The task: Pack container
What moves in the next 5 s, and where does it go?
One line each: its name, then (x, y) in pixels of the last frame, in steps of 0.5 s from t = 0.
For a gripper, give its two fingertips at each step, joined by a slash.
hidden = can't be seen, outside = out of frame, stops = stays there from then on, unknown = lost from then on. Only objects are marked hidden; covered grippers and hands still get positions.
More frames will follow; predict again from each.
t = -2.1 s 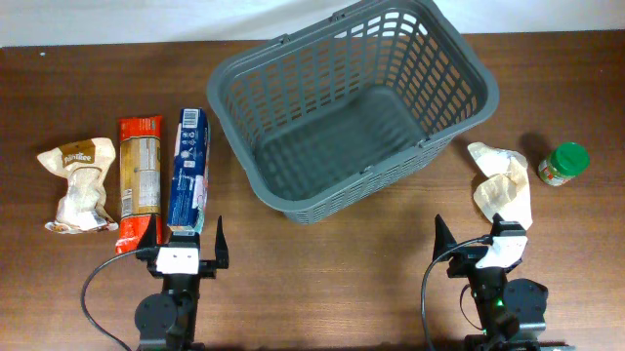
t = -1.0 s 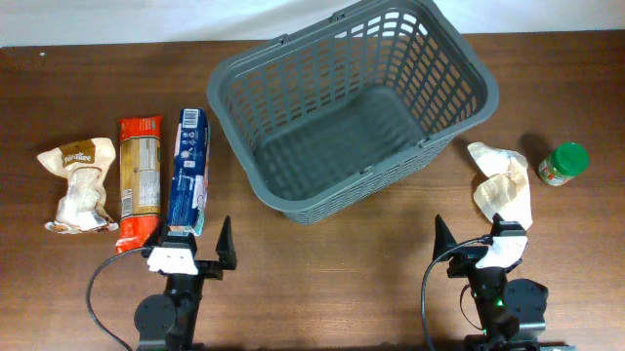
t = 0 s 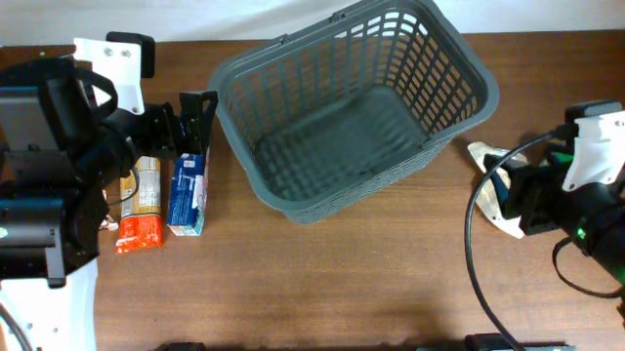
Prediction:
grey plastic basket: (353, 109) (353, 109) (353, 109) (351, 107) (353, 98) (360, 89) (363, 89) (364, 89) (360, 88) (353, 88) (350, 88)
left gripper: (214, 94)/(207, 122) (268, 133)/(255, 160) (321, 172)/(303, 199) (353, 191)/(333, 219) (334, 174)/(316, 200) (295, 148)/(278, 175) (250, 129)/(236, 165) (174, 123)/(172, 162) (174, 123)/(172, 164) (173, 124)/(170, 165) (182, 124)/(179, 162)
right gripper: (502, 207)/(488, 158) (485, 166)/(480, 124) (467, 126)/(472, 90) (454, 104)/(464, 73) (452, 111)/(461, 83) (458, 112)/(464, 83) (480, 96)/(489, 61) (520, 76)/(533, 34) (494, 62)/(508, 31) (476, 50)/(491, 28) (467, 49)/(484, 29)

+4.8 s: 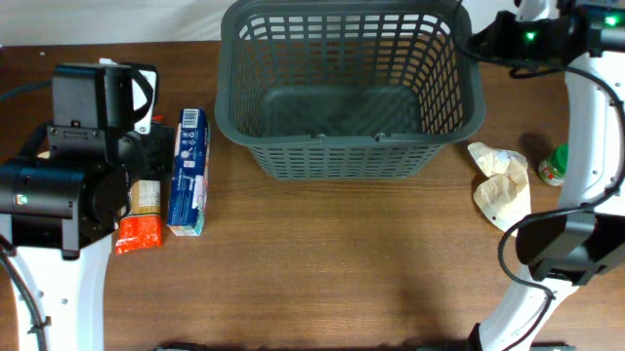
blue tissue pack: (188, 172) (188, 172) (188, 172) (189, 172) (190, 172) (163, 103) (187, 56) (280, 73) (336, 95) (334, 102) (334, 102)
left gripper: (171, 127)/(168, 166) (198, 119)/(195, 156) (183, 140)/(208, 155) (171, 156)/(216, 154) (175, 158)/(206, 156) (149, 88)/(180, 86) (204, 31)/(221, 46) (280, 55)/(286, 79) (323, 78)/(324, 108) (297, 57)/(293, 90) (137, 42)/(140, 81)

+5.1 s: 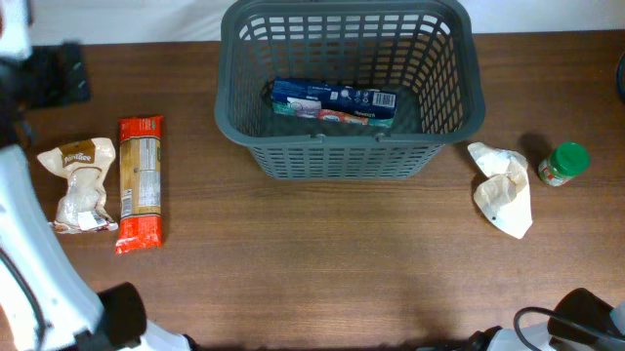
orange spaghetti packet: (140, 183) (140, 183) (140, 183) (138, 179) (157, 118) (214, 93) (294, 102) (341, 113) (339, 128) stops
left gripper: (80, 51)/(88, 94) (119, 129)/(131, 156) (117, 161)/(160, 160) (124, 167)/(150, 166) (143, 112)/(171, 111) (203, 87)/(224, 93) (287, 92)/(295, 111) (328, 78)/(324, 104) (305, 35)/(291, 60) (83, 50)/(92, 84) (71, 140)/(99, 148)

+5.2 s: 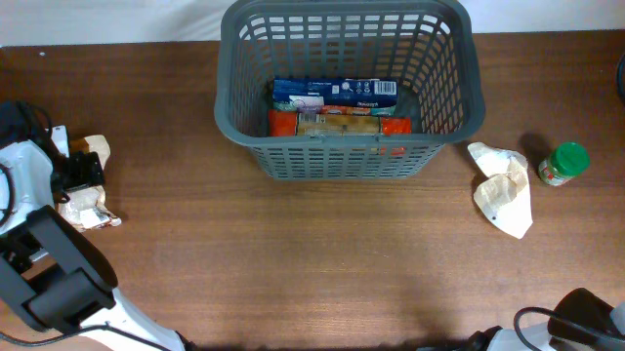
beige pouch with brown label: (77, 184) (79, 182) (79, 180) (77, 174) (75, 167) (75, 161) (78, 156) (78, 158) (79, 158) (75, 155) (68, 150)
left gripper: (66, 175)/(102, 174) (74, 192)/(103, 187) (76, 193)/(100, 184) (73, 188)/(98, 182) (68, 182)/(96, 181) (66, 179)/(96, 180) (76, 187)/(106, 185) (64, 171)/(96, 179) (66, 165)/(95, 173) (63, 164)/(87, 172) (59, 164)/(77, 172)

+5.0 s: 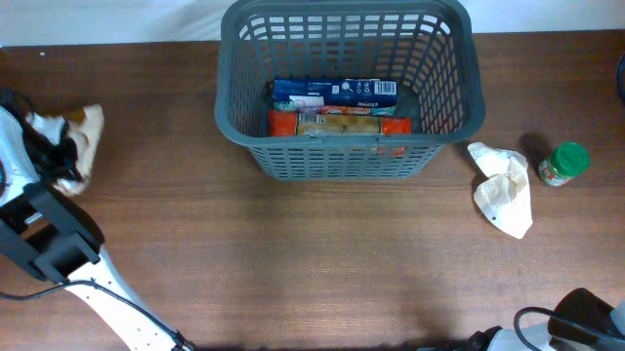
beige pouch with brown label: (68, 150) (130, 111) (258, 103) (386, 96) (377, 116) stops
left gripper: (59, 164)/(77, 172) (117, 124)/(134, 135) (238, 110)/(248, 127) (359, 96)/(361, 119) (298, 36)/(286, 73) (199, 48)/(197, 86) (137, 70)/(145, 105) stops
right gripper: outside outside outside outside outside outside (620, 162)/(591, 126) (608, 173)/(570, 132) (592, 177)/(555, 139) (579, 182)/(543, 145) (575, 180)/(545, 148)

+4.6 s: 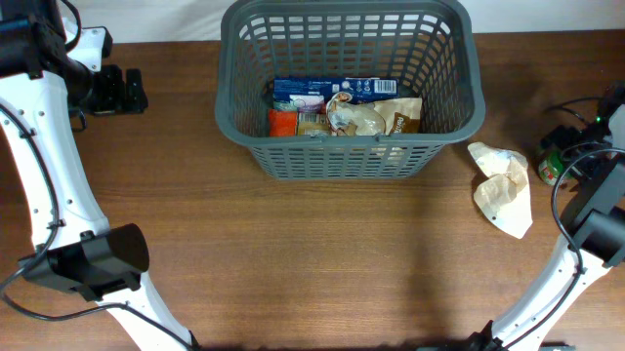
green-lidded jar: (563, 164) (563, 164) (566, 164) hidden hidden hidden hidden hidden (340, 140) stops
right gripper: (576, 182)/(542, 145) (574, 179)/(546, 148) (578, 179)/(549, 147) (541, 123)/(524, 89) (432, 100)/(425, 66) (363, 120)/(354, 94) (345, 124)/(332, 102) (333, 109)/(321, 78) (451, 75)/(439, 45) (594, 117)/(564, 85) (559, 177)/(520, 154)

